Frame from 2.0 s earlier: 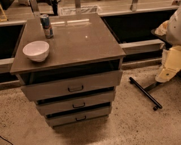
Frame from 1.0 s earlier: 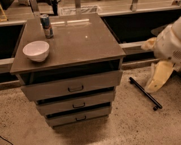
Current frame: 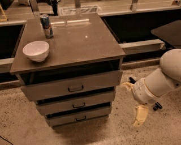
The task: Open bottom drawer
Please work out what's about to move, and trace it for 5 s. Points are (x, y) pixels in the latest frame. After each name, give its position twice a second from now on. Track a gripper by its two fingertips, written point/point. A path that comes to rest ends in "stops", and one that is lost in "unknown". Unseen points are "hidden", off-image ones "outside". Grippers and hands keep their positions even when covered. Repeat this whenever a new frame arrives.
white robot gripper with yellow fingers: (121, 85)/(134, 126) (108, 94)/(118, 131) (101, 99)/(107, 132) (103, 91)/(105, 122) (102, 93)/(104, 123) (106, 103)/(112, 129) (107, 106)/(114, 132) (105, 107)/(112, 132) (103, 108)/(110, 131) (101, 107)/(108, 130) (100, 106)/(104, 127)

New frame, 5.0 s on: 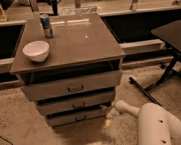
gray bottom drawer with black handle: (79, 116) (79, 116) (79, 116) (79, 116) (79, 116) (79, 117) (79, 118) (79, 119) (80, 120) (80, 122) (80, 123)
white robot gripper with yellow fingers: (100, 106)/(104, 127) (100, 106)/(104, 125) (101, 106)/(103, 123) (101, 106)/(103, 122) (100, 107)/(103, 122) (99, 109)/(103, 124) (99, 112)/(102, 126) (99, 113)/(103, 129) (99, 116)/(104, 131) (100, 118)/(105, 132) (101, 121)/(106, 135)

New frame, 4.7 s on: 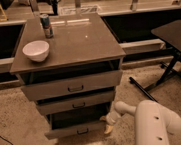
gray bottom drawer with black handle: (80, 122) (81, 123) (81, 125) (81, 125) (81, 125) (81, 125) (81, 125) (81, 125) (82, 127) (83, 128) (83, 128)
white robot gripper with yellow fingers: (100, 119)/(105, 133) (101, 122)/(107, 136) (102, 125)/(108, 140) (100, 123)/(102, 129) (98, 122)/(99, 125) (96, 123)/(97, 124) (93, 123)/(94, 124) (95, 127)/(96, 128) (97, 131)/(98, 133) (98, 135)/(100, 136) (100, 137)/(101, 138)

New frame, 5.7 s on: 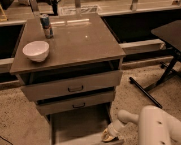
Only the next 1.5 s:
white robot gripper with yellow fingers: (102, 139)/(104, 141) (105, 136)/(106, 138) (106, 135)/(107, 138) (107, 136)/(107, 138)

